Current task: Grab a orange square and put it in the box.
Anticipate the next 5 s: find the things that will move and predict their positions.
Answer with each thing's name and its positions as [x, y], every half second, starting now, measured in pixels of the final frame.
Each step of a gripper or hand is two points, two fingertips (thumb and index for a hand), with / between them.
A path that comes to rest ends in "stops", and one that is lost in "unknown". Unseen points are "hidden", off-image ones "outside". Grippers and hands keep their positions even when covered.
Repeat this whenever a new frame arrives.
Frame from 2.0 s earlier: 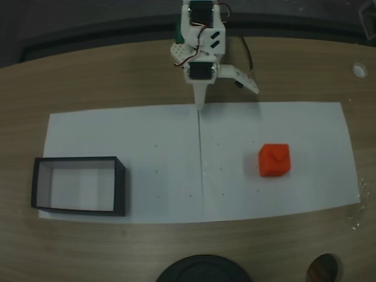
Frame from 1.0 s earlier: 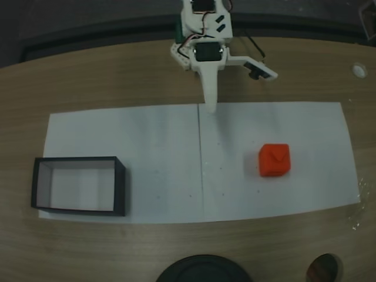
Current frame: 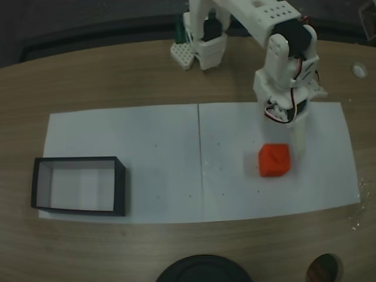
orange cube: [274, 160] [274, 160] [273, 161] [271, 163] [270, 162] [206, 188] [148, 187] [96, 179] [76, 182] stops
black open box: [78, 186] [78, 186] [78, 186] [78, 186] [78, 186] [78, 186] [74, 185] [69, 183] stops
gripper: [289, 147]/[262, 120] [297, 159]/[272, 133] [288, 167]/[263, 140] [279, 173]/[256, 145] [277, 176]/[265, 161] [237, 199]/[230, 180] [37, 160]/[52, 148] [43, 170]/[56, 157] [45, 178]/[69, 158] [152, 193]/[156, 186] [236, 120]/[236, 119]

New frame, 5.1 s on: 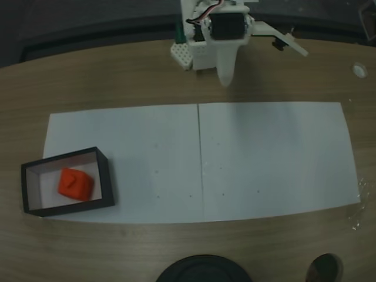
human hand: outside outside outside outside outside outside [172, 257]/[168, 232] [109, 221]/[88, 161] [81, 207]/[70, 151] [51, 177]/[52, 154] outside
gripper: [234, 99]/[234, 99] [211, 50]/[211, 50] [204, 74]/[204, 74] [215, 120]/[215, 120] stops

